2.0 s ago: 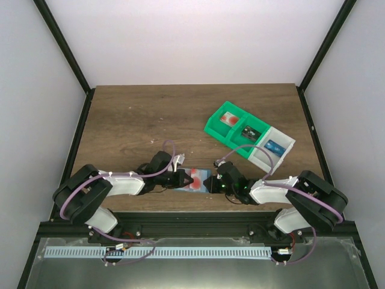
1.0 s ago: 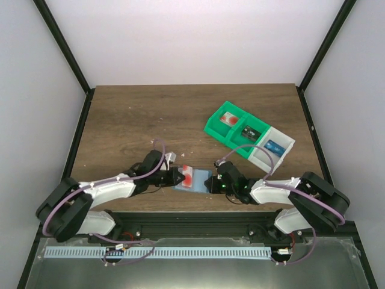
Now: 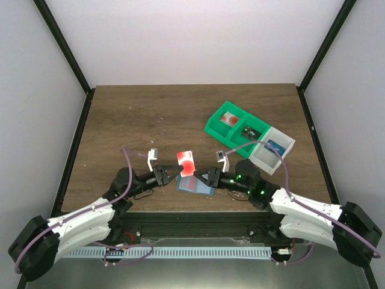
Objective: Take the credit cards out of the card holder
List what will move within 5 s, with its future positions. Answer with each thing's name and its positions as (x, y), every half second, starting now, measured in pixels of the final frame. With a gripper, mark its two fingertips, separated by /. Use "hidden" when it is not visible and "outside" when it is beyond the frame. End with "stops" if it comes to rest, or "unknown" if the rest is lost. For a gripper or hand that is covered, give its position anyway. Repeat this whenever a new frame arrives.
red and white credit card: (186, 163) (188, 166) (190, 185) (191, 194) (191, 189) (191, 182) (191, 174) (194, 162) (209, 136) (226, 122) (229, 120)
robot's left gripper: (183, 166)/(183, 166) (186, 171)/(187, 171) (182, 176)/(183, 180) (185, 181)/(185, 182) (184, 185)/(184, 185) (182, 171)/(182, 171) (181, 163)/(181, 163) (180, 163)/(180, 163) (164, 147)/(177, 149) (151, 153)/(168, 158) (144, 155)/(162, 159)
robot's right gripper: (194, 173)/(197, 174) (194, 175)/(194, 175) (199, 194)/(199, 194) (200, 200)/(200, 200) (200, 199)/(201, 196) (201, 184)/(203, 184) (200, 175)/(201, 175) (199, 171)/(199, 171) (217, 140)/(217, 140) (232, 122)/(232, 122) (231, 113)/(231, 113)

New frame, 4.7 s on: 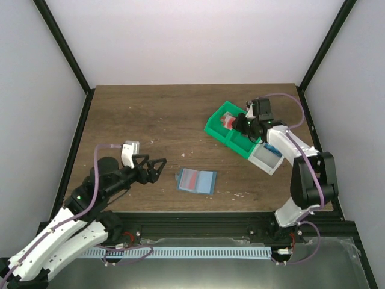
robot's left gripper: (148, 154)/(166, 159) (142, 155)/(160, 159) (141, 156)/(158, 160) (141, 156)/(159, 160) (142, 156)/(159, 160) (142, 156)/(160, 160) (145, 157)/(163, 161) (145, 157)/(163, 161) (145, 157)/(163, 161) (157, 159)/(176, 165) (177, 166)/(193, 170)
robot's right gripper: (233, 123)/(233, 123) (231, 115)/(231, 115) (230, 114)/(230, 114) (231, 113)/(231, 113) (234, 110)/(235, 111) (237, 110)/(239, 111) (237, 103)/(241, 106) (227, 105)/(229, 106) (234, 115)/(235, 115) (230, 103)/(232, 104) (230, 120)/(234, 121)

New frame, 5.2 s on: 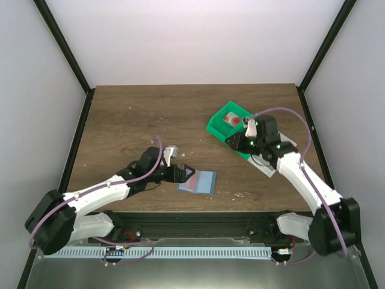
robot's left gripper: (180, 168)/(195, 170) (185, 171)/(198, 171) (185, 173)/(198, 171) (181, 184)/(194, 180) (183, 173)/(196, 169) (182, 178)/(195, 172) (185, 177)/(198, 171) (190, 180)/(202, 174) (192, 176)/(204, 170) (185, 179)/(199, 174) (182, 180)/(198, 176)
robot's right gripper: (225, 140)/(229, 141) (215, 175)/(220, 176) (208, 181)/(212, 182) (210, 184)/(214, 185) (211, 180)/(213, 180) (203, 183)/(206, 183) (204, 186)/(206, 186) stops

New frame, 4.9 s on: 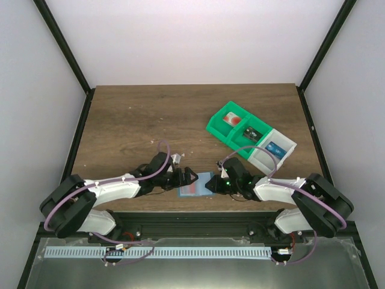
robot's left gripper: (183, 180)/(198, 176) (182, 179)/(198, 175) (182, 180)/(198, 176) (184, 179)/(199, 175) (188, 180)/(203, 176) (190, 179)/(204, 174) (187, 177)/(202, 173) (185, 178)/(201, 174) (189, 179)/(204, 174) (195, 179)/(209, 173) (200, 177)/(213, 170)

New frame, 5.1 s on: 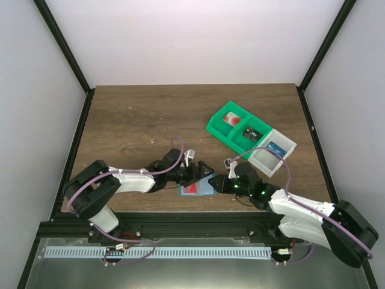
robot's left gripper: (201, 176)/(214, 170) (205, 173)/(218, 167) (182, 167)/(197, 160) (184, 174)/(197, 168) (184, 177)/(198, 171) (187, 175)/(202, 169) (196, 178)/(210, 171) (201, 177)/(214, 169) (187, 179)/(201, 172) (182, 180)/(198, 174) (182, 175)/(199, 169)
robot's right gripper: (208, 181)/(212, 181) (205, 189)/(210, 189) (196, 189)/(201, 189) (199, 189)/(200, 189) (199, 189)/(200, 189) (199, 189)/(200, 189) (202, 189)/(203, 189) (205, 183)/(208, 183) (208, 187)/(212, 187) stops

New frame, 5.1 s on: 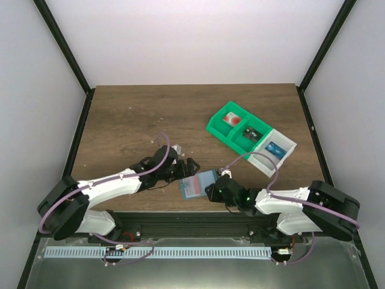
blue card holder: (200, 184) (200, 184) (200, 184) (201, 183) (202, 181) (203, 181) (203, 180) (203, 180) (207, 179) (210, 179) (212, 180)
robot's left gripper: (183, 171)/(200, 166) (192, 182)/(209, 179) (188, 193)/(205, 187) (186, 187)/(202, 181) (189, 184)/(205, 178) (190, 185)/(207, 179) (190, 183)/(207, 178) (192, 181)/(210, 176) (197, 178)/(214, 174) (203, 175)/(220, 171) (208, 177)/(224, 173)
robot's right gripper: (206, 189)/(209, 190) (204, 192)/(208, 192) (205, 193)/(209, 193) (206, 193)/(210, 194) (207, 193)/(211, 194) (213, 183)/(217, 184) (212, 183)/(215, 184) (211, 183)/(214, 183) (211, 183)/(214, 183) (213, 183)/(217, 184) (216, 185)/(221, 186)

